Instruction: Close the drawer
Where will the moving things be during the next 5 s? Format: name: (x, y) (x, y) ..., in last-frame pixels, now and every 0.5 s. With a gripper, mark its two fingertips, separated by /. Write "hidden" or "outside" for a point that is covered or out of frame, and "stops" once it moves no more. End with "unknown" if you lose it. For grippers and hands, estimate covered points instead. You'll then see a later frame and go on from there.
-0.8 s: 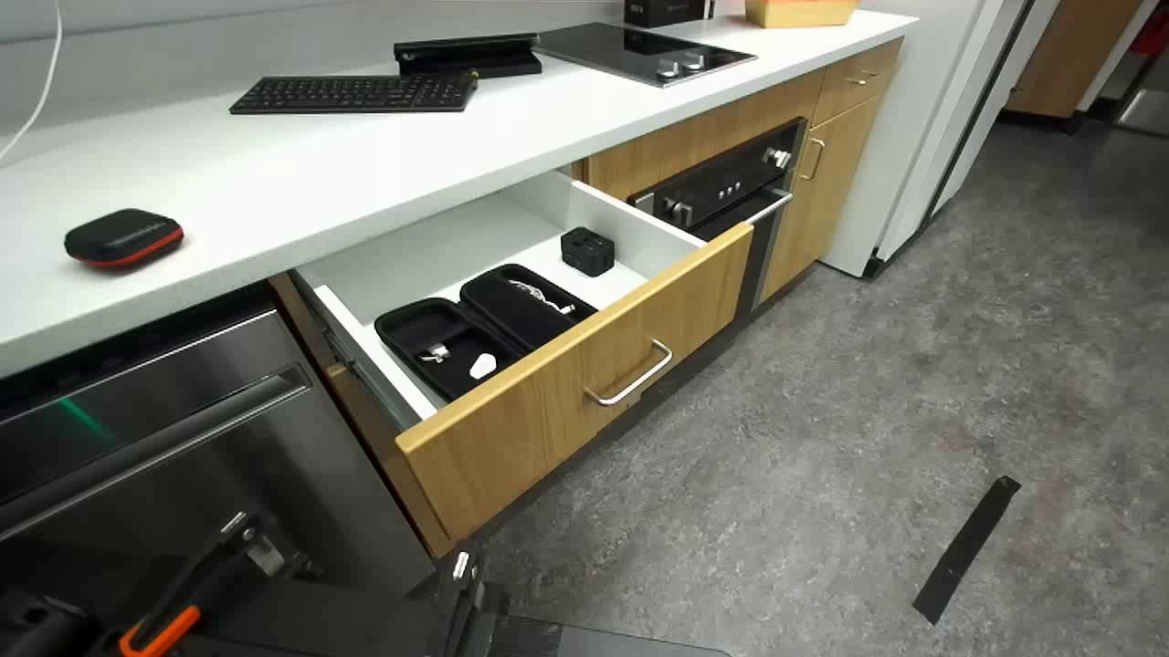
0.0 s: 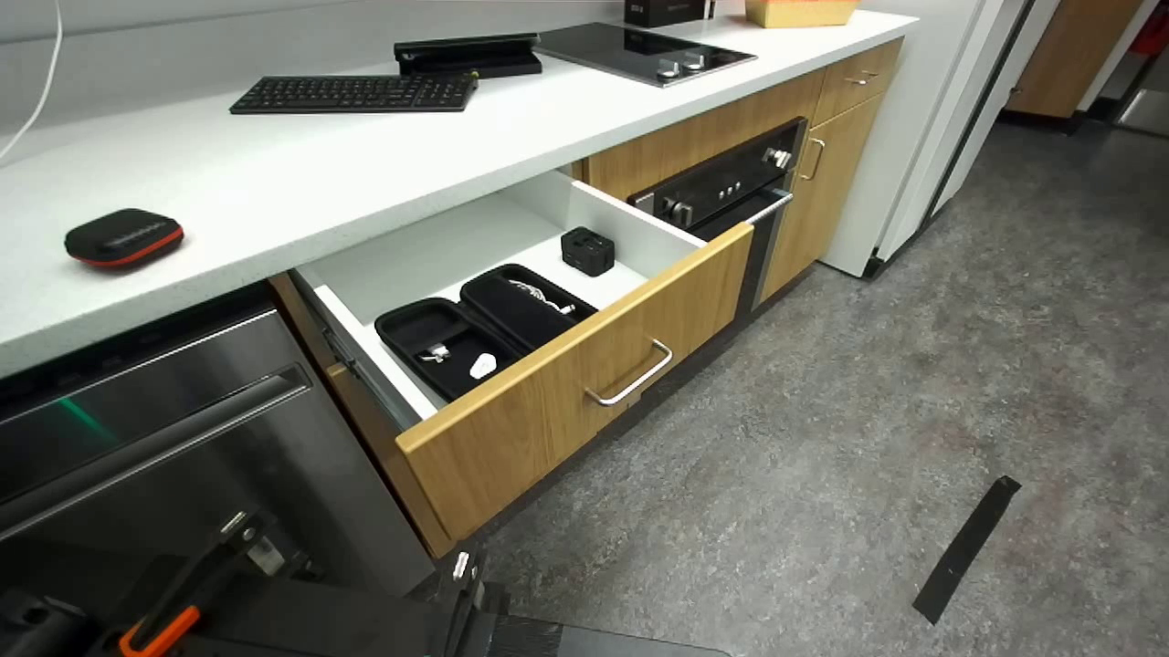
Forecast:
wooden drawer with metal handle: (544, 343) (544, 343) (544, 343) (544, 343) (544, 343) (544, 343) (528, 331) (495, 307) (482, 297) (477, 292) (452, 273)
gripper: outside (690, 228)/(582, 191) (723, 259)/(620, 217) (743, 284)/(651, 243) (790, 364)/(715, 317) (778, 394)/(719, 348) (742, 387)/(693, 346) (680, 339)/(634, 305) (657, 324)/(611, 293) (643, 328)/(598, 297) (576, 317)/(537, 285)

